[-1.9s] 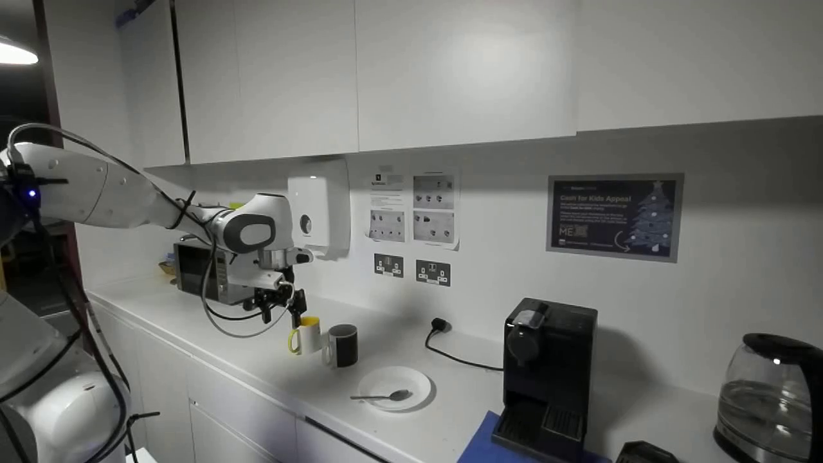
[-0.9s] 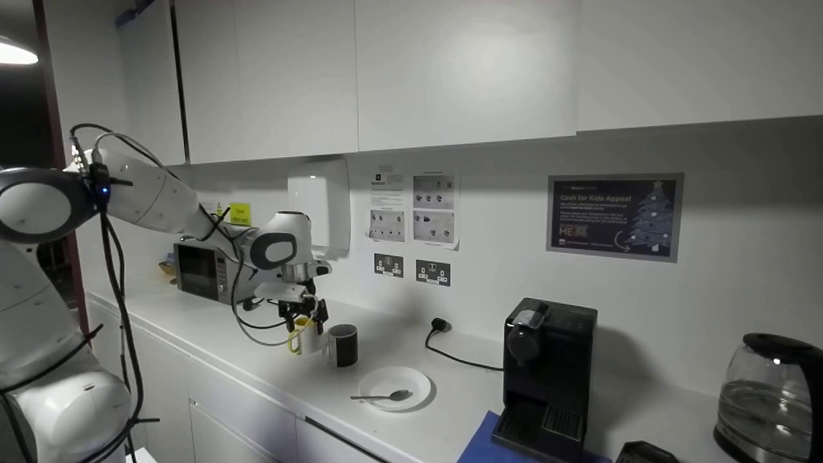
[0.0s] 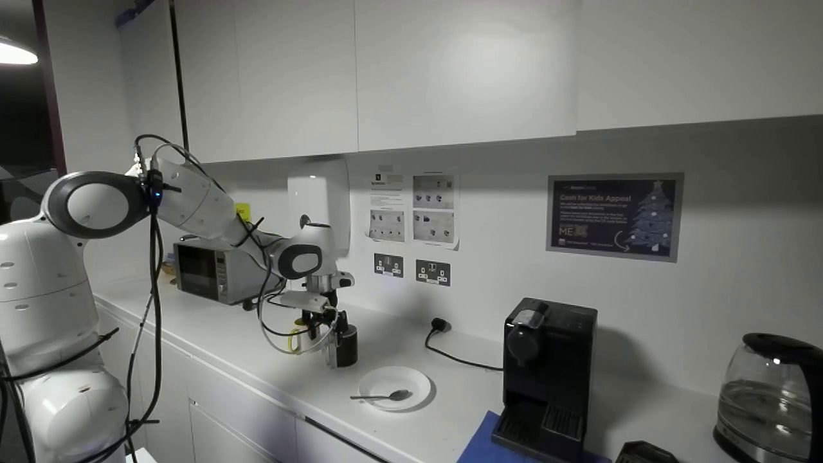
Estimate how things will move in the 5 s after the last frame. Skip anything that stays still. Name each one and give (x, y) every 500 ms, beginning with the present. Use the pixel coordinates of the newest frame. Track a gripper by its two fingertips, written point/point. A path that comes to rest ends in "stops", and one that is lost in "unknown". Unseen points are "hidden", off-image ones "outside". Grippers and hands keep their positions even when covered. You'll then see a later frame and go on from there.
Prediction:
black mug with white handle: (341, 346) (341, 346) (341, 346) (341, 346) (340, 345) (340, 345) (341, 344) (349, 336) (355, 324) (351, 317) (343, 314)
gripper: (339, 346)/(315, 340) (343, 345)/(321, 338) (342, 347)/(322, 338) (341, 352)/(321, 343) (341, 353)/(326, 347) (337, 347)/(332, 346) (330, 345)/(325, 344) (340, 338)/(335, 338) (349, 326)/(344, 327) (348, 316)/(343, 319) (340, 314)/(335, 316)

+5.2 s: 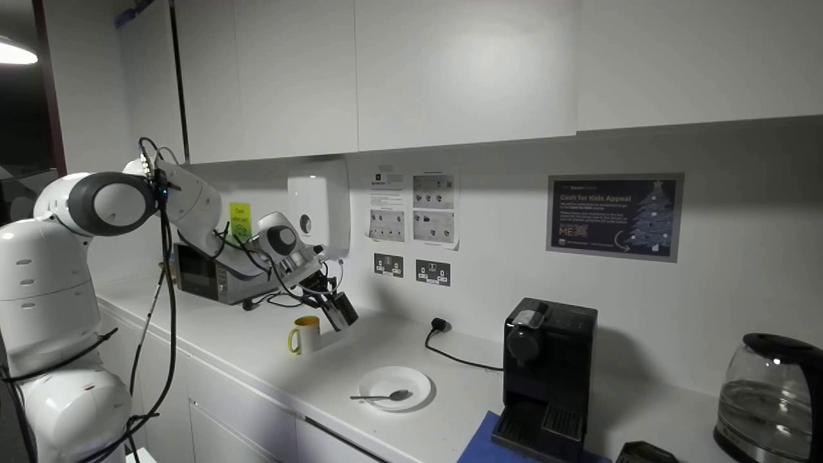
black mug with white handle: (339, 313) (332, 313) (331, 306) (330, 302) (326, 301) (326, 299) stops
gripper: (337, 311)/(332, 314) (328, 311)/(323, 314) (326, 303)/(321, 307) (326, 298)/(322, 302) (320, 298)/(316, 303) (319, 295)/(315, 300) (318, 294)/(314, 300) (315, 294)/(312, 299) (315, 292)/(312, 297) stops

